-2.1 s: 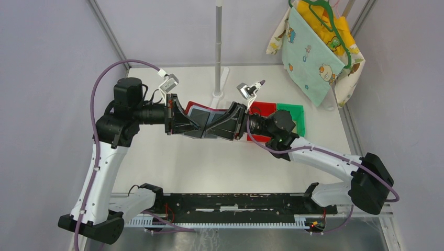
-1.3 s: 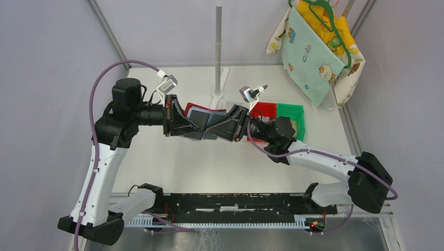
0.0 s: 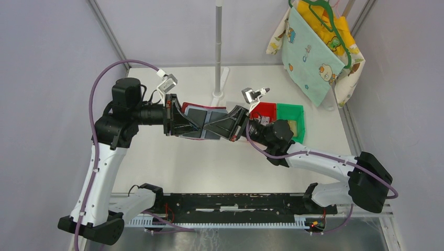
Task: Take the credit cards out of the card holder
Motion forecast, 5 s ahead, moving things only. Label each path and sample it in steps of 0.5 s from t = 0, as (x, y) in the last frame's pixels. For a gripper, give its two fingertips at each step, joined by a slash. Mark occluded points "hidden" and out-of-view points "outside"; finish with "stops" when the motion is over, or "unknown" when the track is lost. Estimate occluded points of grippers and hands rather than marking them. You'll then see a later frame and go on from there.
black credit card: (195, 123) (195, 122) (195, 122) (193, 121) (191, 121) (196, 124) (199, 126) (199, 126) (201, 127) (203, 128) (207, 128)
robot's right gripper: (204, 124)/(204, 124) (207, 121)/(207, 121) (204, 122)/(204, 121) (201, 122)/(201, 120) (198, 120)/(198, 120) (204, 124)/(204, 124) (208, 125)/(208, 125) (206, 127)/(206, 126) (207, 128)/(207, 128) (211, 128)/(211, 128) (214, 129)/(214, 129)

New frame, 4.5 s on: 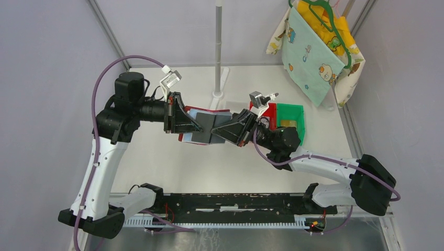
black credit card: (203, 128) (207, 128) (208, 128) (211, 128) (212, 127) (221, 128) (248, 124) (275, 121) (277, 120) (245, 121) (235, 119)
robot's right gripper: (211, 128)/(211, 128) (214, 129)/(214, 129) (216, 129)/(216, 129) (220, 129)/(220, 129) (216, 130)/(215, 129) (223, 129)/(223, 129) (251, 116)/(251, 116) (279, 116)/(279, 116) (288, 119)/(288, 119) (248, 121)/(248, 121) (232, 118)/(232, 118)

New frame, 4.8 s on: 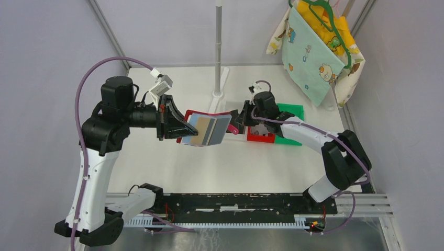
red card holder: (204, 128) (204, 129) (204, 129) (204, 131) (203, 133) (204, 132) (203, 130) (205, 128) (201, 126) (201, 120) (202, 116)
robot's left gripper: (198, 131)/(198, 132) (198, 132)/(198, 132) (198, 132)/(198, 132) (197, 132)/(198, 133) (196, 137)/(196, 137) (196, 134)/(196, 135) (194, 128)/(194, 130) (192, 131)/(193, 136) (191, 125)/(194, 133) (180, 107)/(186, 112) (179, 116)/(188, 129)
robot's right gripper: (237, 120)/(237, 120) (233, 119)/(233, 119) (233, 110)/(241, 110) (230, 106)/(240, 92) (226, 130)/(222, 109) (217, 135)/(216, 128) (211, 127)/(211, 126) (211, 122)/(211, 121) (208, 124)/(208, 123) (208, 123)/(209, 123) (211, 117)/(212, 116)

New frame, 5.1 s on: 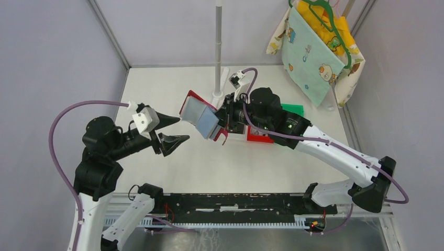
red card holder: (202, 116) (191, 117) (188, 115) (187, 114) (188, 114) (188, 114) (188, 114) (187, 115) (185, 116) stops
robot's right gripper: (209, 117)/(210, 117) (198, 118)/(199, 117) (194, 117)/(195, 117) (192, 116)/(194, 115) (195, 116)/(196, 116) (197, 117)/(198, 116) (198, 117)/(199, 116) (195, 116)/(196, 116) (193, 118)/(194, 117) stops

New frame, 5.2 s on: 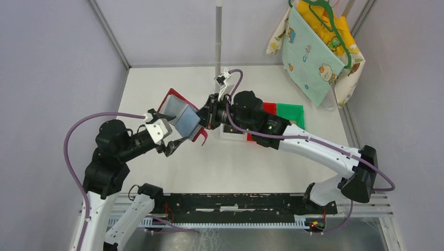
robot's left gripper: (177, 117)/(188, 135) (173, 115)/(184, 132) (171, 113)/(183, 130) (170, 114)/(182, 131) (166, 110)/(182, 131) (166, 110)/(182, 131) (166, 110)/(183, 132) (164, 109)/(182, 130) (166, 107)/(183, 129) (167, 106)/(184, 127) (167, 110)/(183, 131)
robot's right gripper: (189, 117)/(190, 117) (185, 117)/(186, 116) (188, 119)/(189, 118) (191, 119)/(192, 119) (189, 122)/(189, 121) (188, 124)/(189, 123) (188, 125)/(188, 124) (183, 125)/(184, 125) (182, 125)/(182, 124) (185, 119)/(185, 119) (185, 117)/(186, 117)

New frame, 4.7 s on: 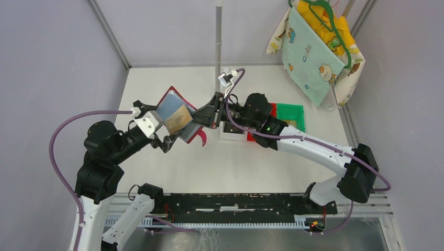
red card holder: (179, 115) (180, 115) (181, 115) (182, 114) (183, 117) (187, 125) (191, 130) (194, 134) (194, 140) (193, 142) (193, 135)
robot's left gripper: (166, 106)/(183, 127) (169, 115)/(184, 137) (167, 106)/(184, 125) (173, 113)/(187, 136) (168, 106)/(185, 126) (170, 107)/(186, 127) (186, 127)/(190, 137) (190, 137)/(190, 137) (189, 143)/(189, 143) (186, 139)/(189, 159) (189, 123)/(196, 144)
robot's right gripper: (185, 118)/(186, 118) (185, 116)/(185, 115) (186, 115)/(186, 114) (187, 115)/(187, 114) (188, 119)/(189, 118) (196, 129)/(196, 128) (200, 134)/(200, 133) (206, 123)/(207, 103) (197, 140)/(193, 114) (186, 139)/(186, 139) (199, 128)/(199, 128)

